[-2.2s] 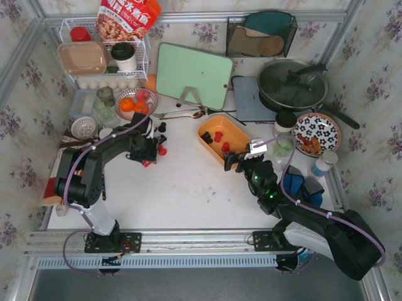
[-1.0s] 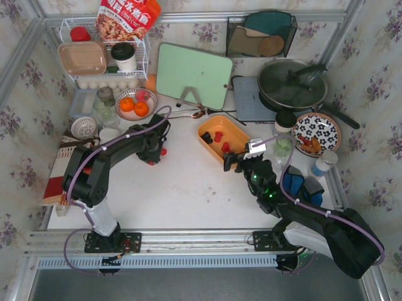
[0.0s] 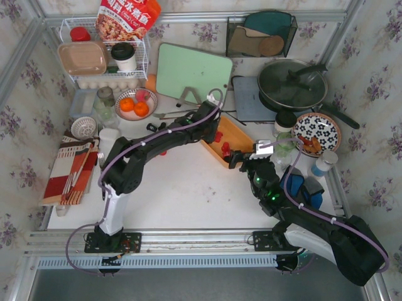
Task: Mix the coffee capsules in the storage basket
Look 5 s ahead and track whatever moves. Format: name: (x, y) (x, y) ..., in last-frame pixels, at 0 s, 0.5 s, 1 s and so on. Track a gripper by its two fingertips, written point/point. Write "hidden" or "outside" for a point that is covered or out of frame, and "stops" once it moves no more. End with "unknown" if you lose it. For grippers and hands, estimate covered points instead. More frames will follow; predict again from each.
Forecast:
red coffee capsule: hidden hidden hidden hidden hidden hidden (136, 146) (135, 146) (135, 146) (139, 145) (168, 135)
robot's left gripper: (209, 134)/(213, 135) (211, 132)/(221, 135) (187, 127)/(200, 130) (164, 135)/(177, 136) (157, 143)/(168, 142) (140, 149)/(152, 146) (130, 148)/(141, 145) (127, 148)/(141, 145) (133, 148)/(144, 146) (134, 150)/(143, 148) (161, 131)/(170, 131)

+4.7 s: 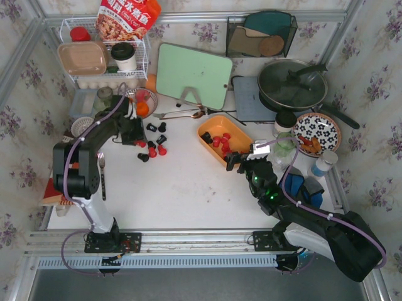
red coffee capsule: (141, 144) (191, 129) (205, 135) (213, 139) stops
robot's left gripper: (137, 144)/(147, 142) (184, 126)/(193, 128) (210, 127)/(220, 129) (200, 119)/(219, 124) (166, 124)/(188, 128) (121, 142)/(147, 143) (105, 161)/(132, 164) (104, 163)/(130, 166) stops
robot's right gripper: (228, 152)/(249, 149) (229, 151)/(250, 149) (230, 150)/(252, 148) (230, 150)/(252, 148) (230, 152)/(251, 150) (220, 151)/(241, 146) (197, 145)/(217, 140) (173, 148)/(193, 142) (158, 146)/(175, 139) (156, 147)/(166, 143) (158, 147)/(164, 145)

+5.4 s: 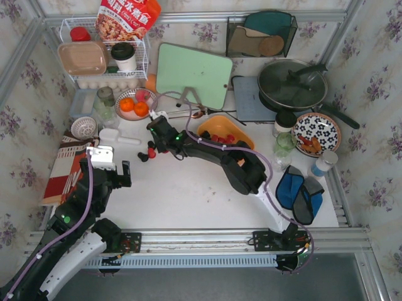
red coffee capsule: (164, 149) hidden hidden hidden hidden hidden (238, 144) stops
red coffee capsule: (152, 152) (152, 152) (152, 152) (152, 152) (152, 152) (152, 152) (152, 152) hidden hidden hidden (241, 154)
robot's right gripper: (159, 145)/(165, 143) (195, 133)/(201, 132) (228, 142)/(234, 142) (231, 143)/(243, 145) (223, 137)/(236, 138) (197, 140)/(209, 137) (159, 152)/(169, 146) (147, 149)/(157, 144) (148, 152)/(156, 149) (154, 148)/(159, 146) (201, 136)/(207, 135)

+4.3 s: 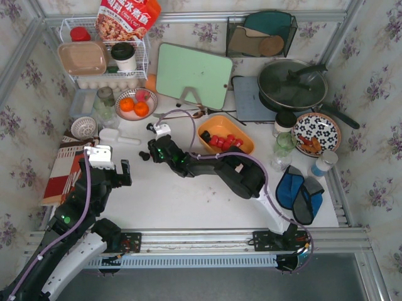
orange storage basket: (225, 141) (225, 141) (226, 141) (229, 143) (232, 144) stops
red coffee capsule: (214, 140) (214, 140) (214, 140) (217, 142) (220, 143) stops
black coffee capsule: (144, 156) (144, 156) (143, 157) (143, 157) (143, 157) hidden (143, 157) (143, 157) (144, 158) (147, 156) (175, 151)
black coffee capsule: (205, 136) (205, 136) (206, 136) (209, 136) (213, 137) stops
robot's left gripper: (103, 164)/(129, 165) (103, 164)/(129, 165) (103, 164)/(129, 165) (103, 164)/(128, 165) (103, 159)/(128, 159) (119, 158)/(141, 156) (138, 159)/(154, 156) (138, 159)/(151, 156) (141, 158)/(148, 157) (143, 156)/(150, 155) (167, 148)/(173, 149)
robot's right gripper: (151, 151)/(155, 149) (175, 139)/(181, 138) (221, 139)/(227, 139) (237, 148)/(243, 148) (234, 146)/(249, 147) (230, 146)/(244, 145) (229, 146)/(242, 145) (225, 147)/(238, 146) (223, 147)/(236, 146) stops

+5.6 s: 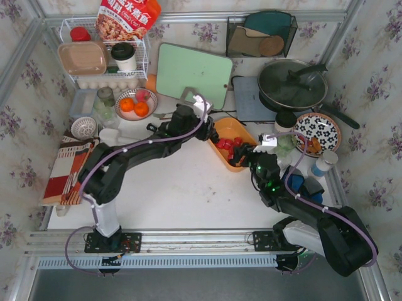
black coffee capsule: (214, 134) (225, 133) stops
black coffee capsule: hidden hidden hidden hidden (151, 145) (151, 146) (166, 141) (189, 132) (212, 124) (229, 129) (230, 130)
robot's left gripper: (209, 125)/(215, 129) (211, 119)/(222, 126) (189, 121)/(200, 125) (153, 130)/(165, 130) (139, 146)/(152, 144) (144, 146)/(156, 144) (148, 144)/(153, 143) (171, 133)/(175, 134) (209, 117)/(212, 119) (210, 110)/(226, 120) (198, 109)/(216, 119)

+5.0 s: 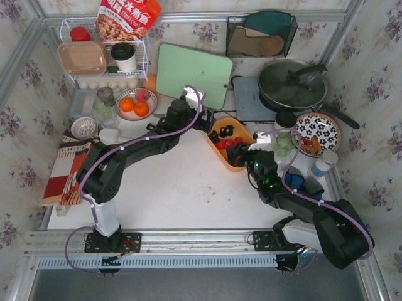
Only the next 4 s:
black coffee capsule: hidden hidden hidden hidden (161, 139) (163, 140) (168, 144) (180, 151) (189, 157)
robot's left gripper: (197, 110)/(215, 119) (164, 119)/(186, 124) (142, 144)/(164, 149) (145, 148)/(163, 152) (150, 145)/(162, 145) (156, 139)/(166, 139) (163, 143)/(167, 144) (173, 149)/(177, 149) (186, 160)/(189, 161)
robot's right gripper: (227, 147)/(240, 146) (227, 148)/(240, 147) (224, 143)/(237, 141) (224, 144)/(237, 141) (220, 149)/(233, 146) (220, 149)/(233, 146) (219, 150)/(233, 147) (206, 166)/(219, 154) (192, 169)/(201, 151)

